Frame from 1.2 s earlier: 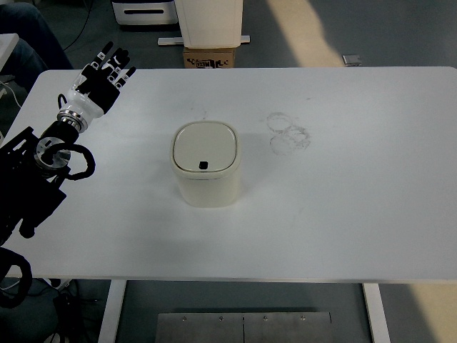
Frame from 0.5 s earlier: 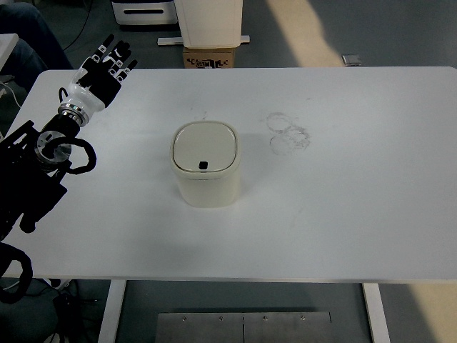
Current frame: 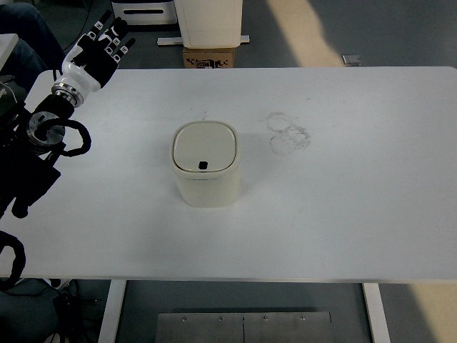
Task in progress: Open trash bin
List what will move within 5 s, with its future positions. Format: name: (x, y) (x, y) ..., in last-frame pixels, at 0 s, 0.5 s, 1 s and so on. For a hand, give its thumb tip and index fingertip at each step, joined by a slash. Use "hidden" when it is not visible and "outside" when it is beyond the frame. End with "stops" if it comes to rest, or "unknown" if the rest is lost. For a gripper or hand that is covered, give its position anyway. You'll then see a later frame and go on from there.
cream trash bin lid: (205, 146) (205, 146) (205, 146) (205, 146) (205, 146) (205, 146) (205, 146) (205, 146) (205, 147) (204, 126) (203, 109)
black and white robot hand: (125, 22)/(109, 11) (136, 4)/(119, 0) (168, 14)/(155, 0) (184, 59)/(190, 22) (180, 122)/(214, 71) (177, 170)/(225, 121) (173, 201)/(224, 155) (174, 206)/(224, 163) (174, 205)/(222, 163) (184, 166)/(230, 119) (195, 80)/(224, 35)

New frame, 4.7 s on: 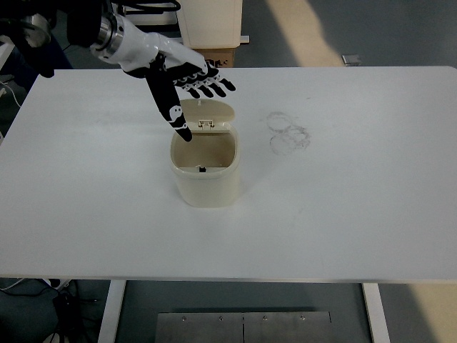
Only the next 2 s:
black and white robot hand: (189, 140)/(234, 90) (199, 42)/(218, 0) outside (162, 43)/(145, 20) (136, 53)/(115, 38)

